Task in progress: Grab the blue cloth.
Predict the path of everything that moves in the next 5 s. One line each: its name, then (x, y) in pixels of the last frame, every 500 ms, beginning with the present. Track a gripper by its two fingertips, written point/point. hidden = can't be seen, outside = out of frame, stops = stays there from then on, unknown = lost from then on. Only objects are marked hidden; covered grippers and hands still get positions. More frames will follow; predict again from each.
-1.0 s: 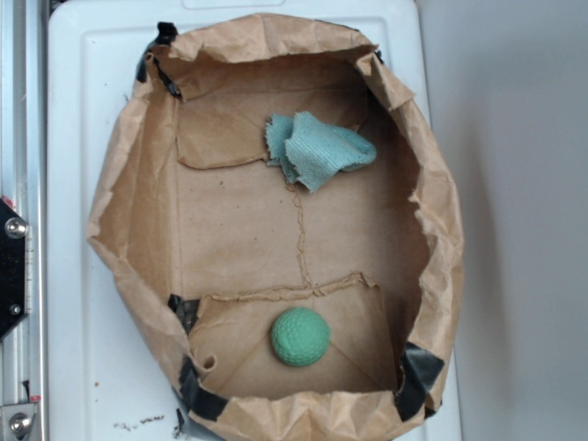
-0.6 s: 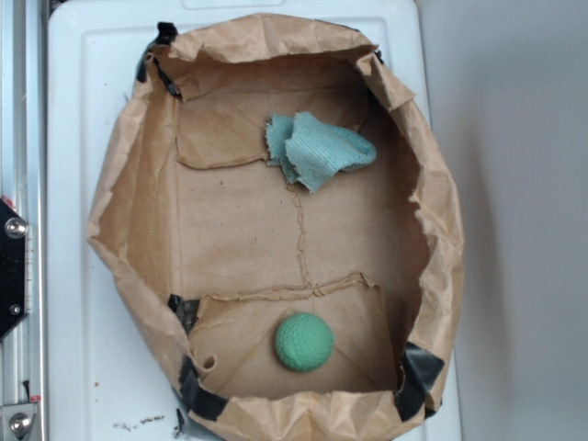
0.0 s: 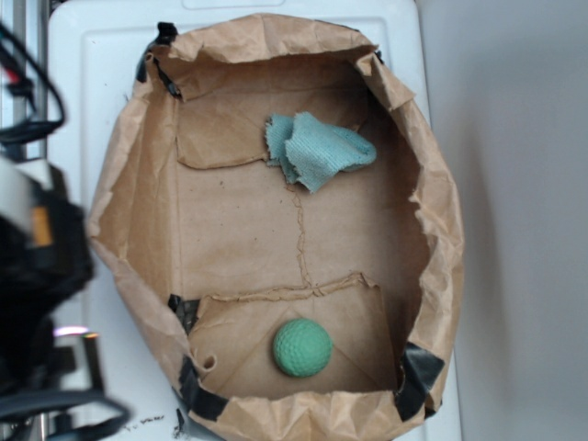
black robot gripper: (35, 198)/(81, 333) (207, 159)/(269, 273) (261, 153)/(325, 255) (277, 145)/(340, 245) (293, 137)/(354, 235) (288, 97)/(342, 192) (276, 96)/(326, 181) (286, 133)/(330, 198) (300, 160)/(314, 177) (303, 160)/(316, 178) (300, 163)/(311, 183)

